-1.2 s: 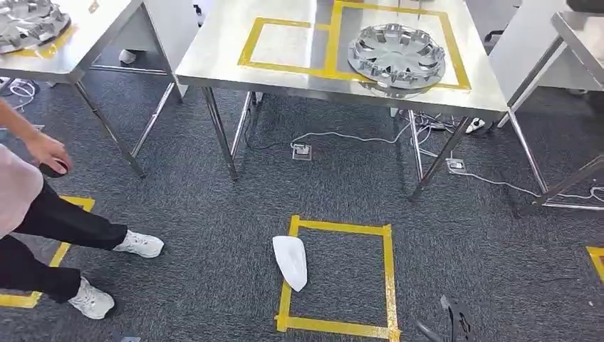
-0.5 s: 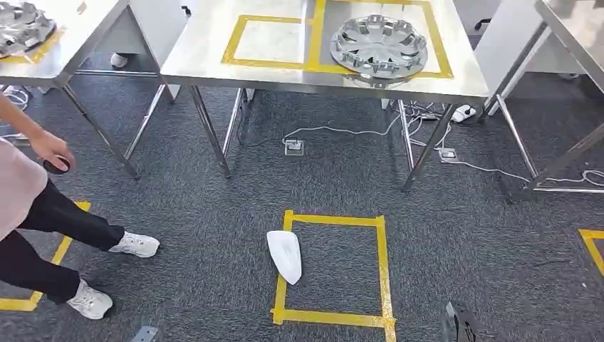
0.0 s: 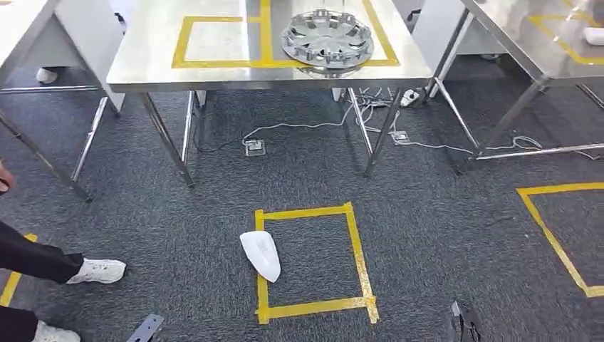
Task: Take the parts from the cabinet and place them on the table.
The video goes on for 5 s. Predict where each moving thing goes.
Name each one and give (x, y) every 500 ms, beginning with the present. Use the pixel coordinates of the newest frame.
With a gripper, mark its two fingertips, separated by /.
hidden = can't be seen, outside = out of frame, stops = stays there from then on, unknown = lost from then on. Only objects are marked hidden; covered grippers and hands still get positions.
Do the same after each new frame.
left gripper: (157, 317)/(160, 335) (152, 326)/(160, 341) (144, 333)/(154, 341) (148, 339)/(158, 341) (152, 322)/(161, 341) (152, 321)/(161, 339) (152, 320)/(161, 338) (154, 319)/(163, 337) (155, 318)/(165, 337) (154, 321)/(164, 338) (152, 323)/(161, 339)
right gripper: (449, 318)/(457, 302) (448, 317)/(456, 301) (451, 322)/(458, 306) (452, 321)/(459, 305) (444, 313)/(452, 297) (442, 312)/(450, 297) (440, 312)/(449, 297) (438, 315)/(448, 299) stops

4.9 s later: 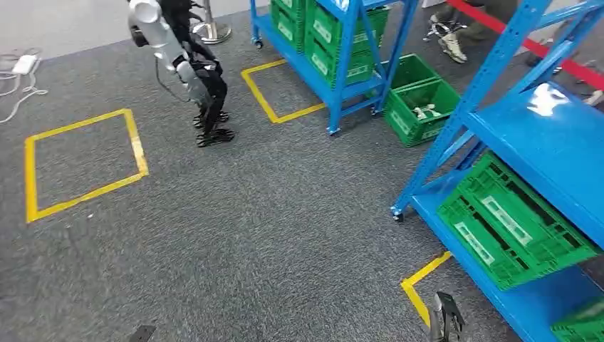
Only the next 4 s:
left gripper: (148, 327)/(158, 341) (165, 308)/(175, 327) (156, 318)/(165, 338) (156, 317)/(167, 336) (155, 318)/(166, 336) (154, 320)/(165, 338) (151, 322)/(161, 341) (155, 318)/(166, 337) (156, 317)/(167, 335)
right gripper: (431, 310)/(441, 294) (446, 325)/(457, 308) (440, 319)/(450, 302) (439, 317)/(450, 300) (436, 314)/(447, 298) (432, 311)/(442, 295) (428, 309)/(437, 292) (425, 309)/(438, 293) (413, 311)/(437, 292)

